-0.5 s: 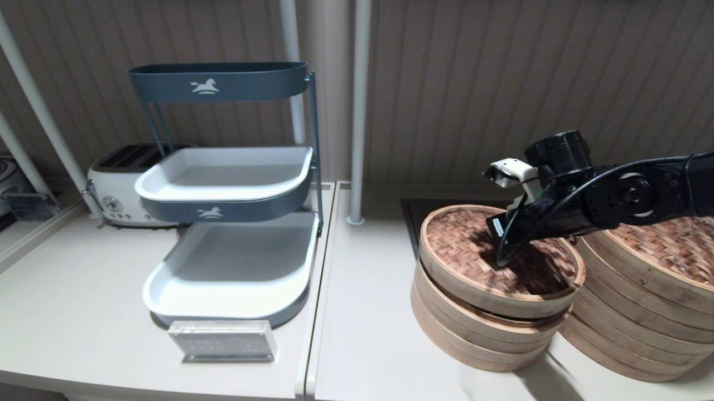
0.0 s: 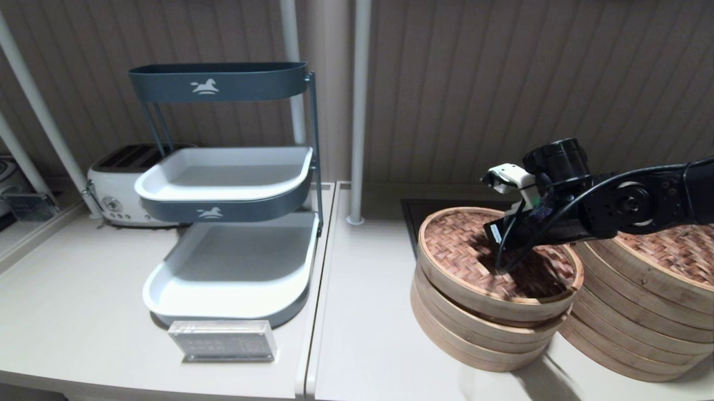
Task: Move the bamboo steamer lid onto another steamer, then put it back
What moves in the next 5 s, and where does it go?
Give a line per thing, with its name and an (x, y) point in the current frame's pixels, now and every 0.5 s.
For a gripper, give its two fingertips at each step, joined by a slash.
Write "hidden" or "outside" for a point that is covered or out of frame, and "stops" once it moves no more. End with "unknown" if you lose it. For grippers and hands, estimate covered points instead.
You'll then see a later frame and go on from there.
robot's right gripper: (488, 237)/(490, 236) (493, 240)/(495, 239) (489, 237)/(491, 236) (489, 234)/(491, 234) (483, 237)/(500, 231) (476, 235)/(512, 223) (487, 212)/(534, 197) (537, 198)/(555, 193) (582, 202)/(585, 202) (693, 289)/(696, 289) outside

